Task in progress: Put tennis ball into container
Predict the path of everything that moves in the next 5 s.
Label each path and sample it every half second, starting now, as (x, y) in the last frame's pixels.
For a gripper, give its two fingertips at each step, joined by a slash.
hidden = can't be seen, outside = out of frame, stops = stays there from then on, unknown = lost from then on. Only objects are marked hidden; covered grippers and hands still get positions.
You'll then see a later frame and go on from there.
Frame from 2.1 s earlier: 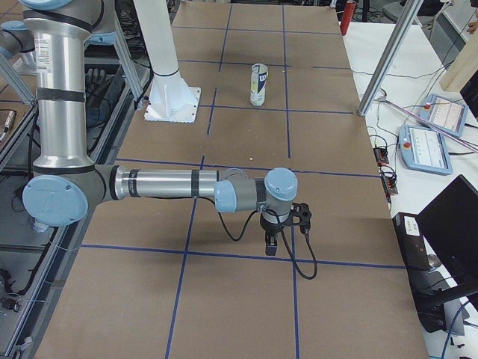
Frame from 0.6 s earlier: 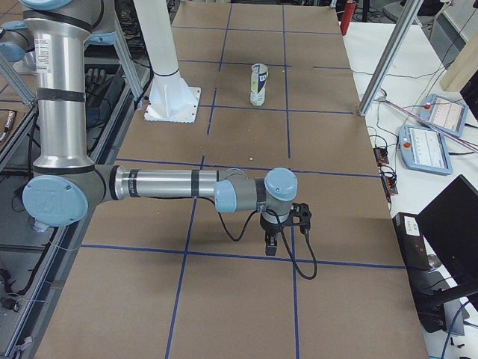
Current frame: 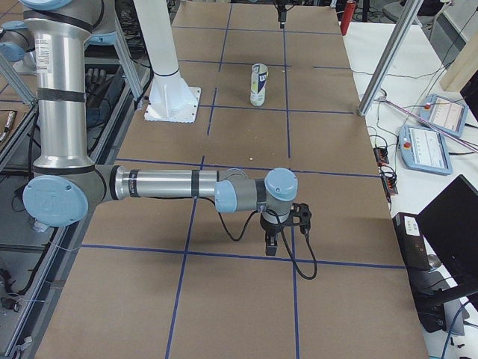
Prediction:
yellow tennis ball: hidden hidden hidden hidden hidden hidden hidden (262, 63) (262, 58) (263, 52) (263, 48)
robot's left gripper: (277, 26)/(279, 33) (270, 49)/(271, 57) (264, 62)/(265, 70) (264, 64)/(264, 72) (264, 65)/(264, 73) (262, 69)/(262, 77) (261, 70)/(261, 78) (261, 64)/(261, 69) (265, 38)/(266, 43) (266, 32)/(267, 37) (260, 49)/(262, 54)

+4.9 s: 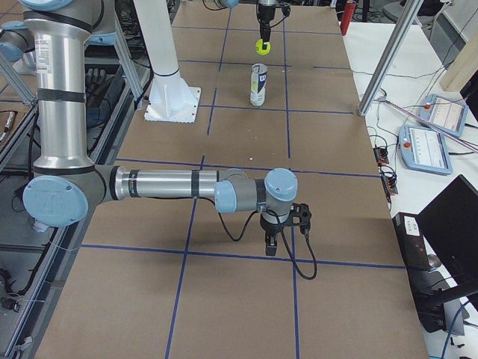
yellow tennis ball: (263, 47) (262, 51) (262, 55) (260, 64) (259, 73) stops
robot's left gripper: (261, 46)/(263, 51) (260, 55)/(262, 59) (260, 57)/(262, 62) (259, 55)/(262, 61) (261, 51)/(263, 57) (277, 32)/(279, 39) (287, 8)/(286, 16) (277, 1)/(276, 8) (270, 1)/(269, 8) (265, 1)/(265, 7) outside/(263, 4)

